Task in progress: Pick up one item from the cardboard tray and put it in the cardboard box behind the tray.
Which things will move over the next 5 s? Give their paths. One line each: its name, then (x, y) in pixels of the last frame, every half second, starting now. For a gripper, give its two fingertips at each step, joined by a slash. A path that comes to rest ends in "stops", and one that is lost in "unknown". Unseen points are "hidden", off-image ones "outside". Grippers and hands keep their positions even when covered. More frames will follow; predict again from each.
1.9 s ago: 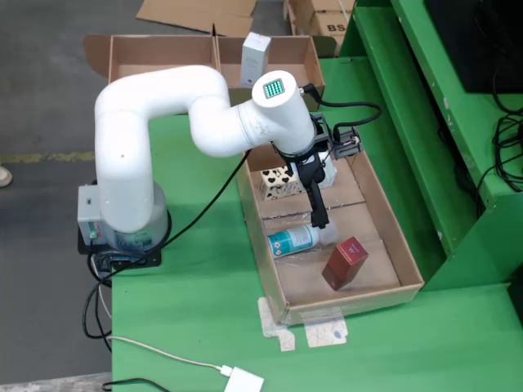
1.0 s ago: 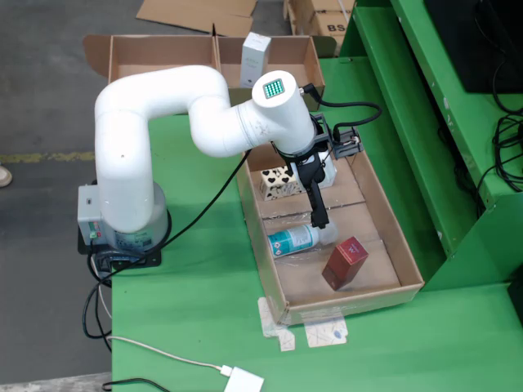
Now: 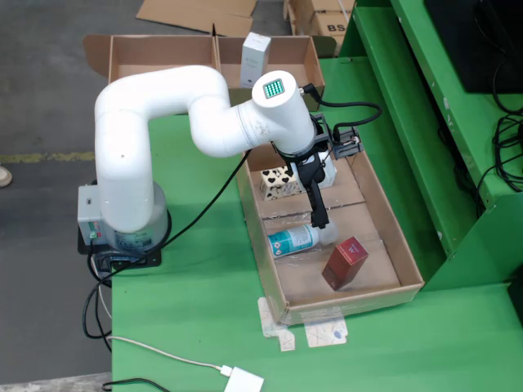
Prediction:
black two-finger gripper: (320, 227)/(309, 185) (320, 227)/(309, 185) (320, 227)/(309, 185) (321, 227)/(310, 185) (323, 226)/(312, 185) (325, 227)/(313, 186) (325, 232)/(314, 191) (326, 237)/(315, 196) (326, 240)/(315, 199) (327, 242)/(316, 201) (326, 245)/(316, 203)

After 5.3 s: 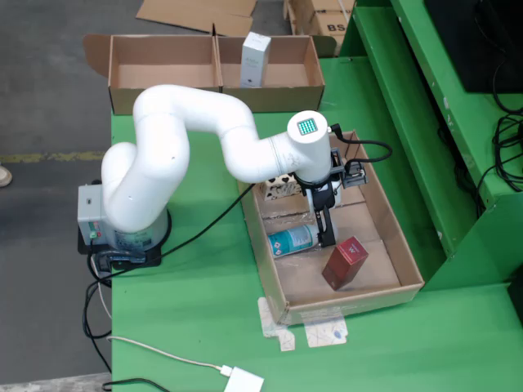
black two-finger gripper: (326, 247)/(316, 205) (326, 250)/(317, 209) (326, 253)/(317, 212) (324, 258)/(315, 217) (321, 262)/(313, 221) (318, 265)/(311, 224) (317, 266)/(309, 225) stops

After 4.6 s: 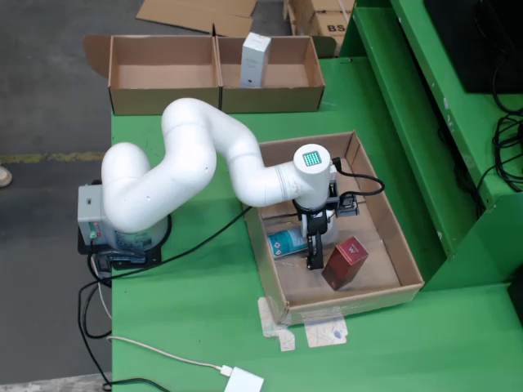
teal spray can with clear cap: (303, 239) (303, 239) (303, 241) (304, 242) (304, 243) (304, 243) (304, 242) (304, 241) (305, 236) (308, 226) (311, 216)
black two-finger gripper: (314, 269)/(307, 228) (314, 268)/(307, 229) (314, 265)/(309, 232) (315, 261)/(310, 235) (315, 260)/(311, 235) (315, 260)/(311, 235) (314, 259)/(310, 235) (314, 258)/(310, 233) (315, 253)/(311, 228) (318, 241)/(313, 217) (322, 230)/(315, 206)

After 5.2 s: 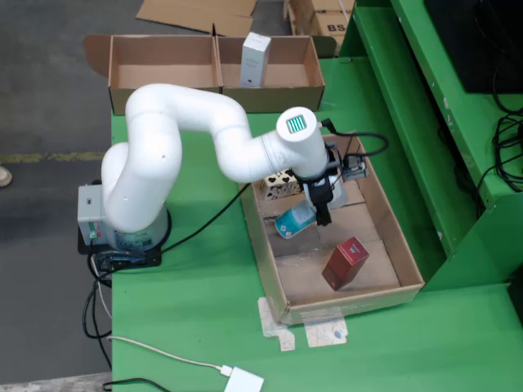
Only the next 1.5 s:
teal spray can with clear cap: (312, 212) (315, 205) (319, 198) (321, 193)
black two-finger gripper: (323, 225)/(316, 202) (327, 219)/(320, 195) (330, 212)/(323, 188) (333, 207)/(326, 183)

